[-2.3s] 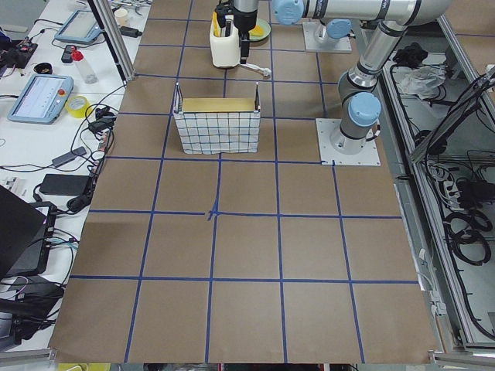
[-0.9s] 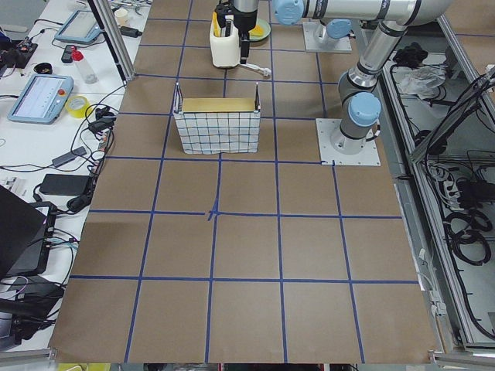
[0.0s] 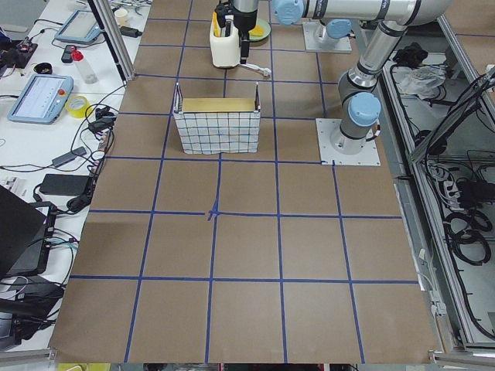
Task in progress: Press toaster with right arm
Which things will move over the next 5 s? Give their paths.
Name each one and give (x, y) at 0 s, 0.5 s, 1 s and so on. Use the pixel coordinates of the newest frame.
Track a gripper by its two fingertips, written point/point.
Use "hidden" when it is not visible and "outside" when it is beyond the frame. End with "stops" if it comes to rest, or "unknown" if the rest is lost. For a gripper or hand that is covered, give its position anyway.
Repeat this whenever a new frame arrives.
robot's right gripper: outside outside outside outside outside (229, 5)/(229, 5) (226, 10)/(226, 10) (223, 13)/(223, 13) (222, 12)/(222, 12) (224, 12)/(224, 12) (227, 17)/(227, 17)

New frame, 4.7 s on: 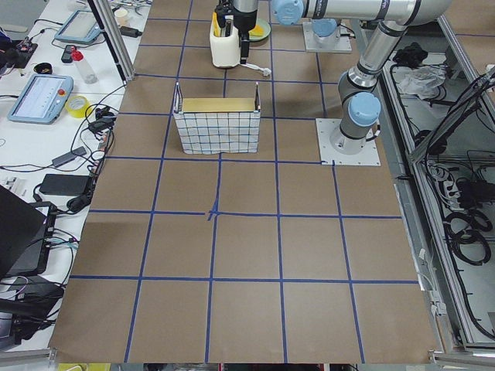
robot's right gripper: (225, 15)/(225, 15) (227, 18)/(227, 18) (227, 20)/(227, 20) (229, 21)/(229, 21) (229, 22)/(229, 22) (227, 8)/(227, 8) outside outside outside outside outside

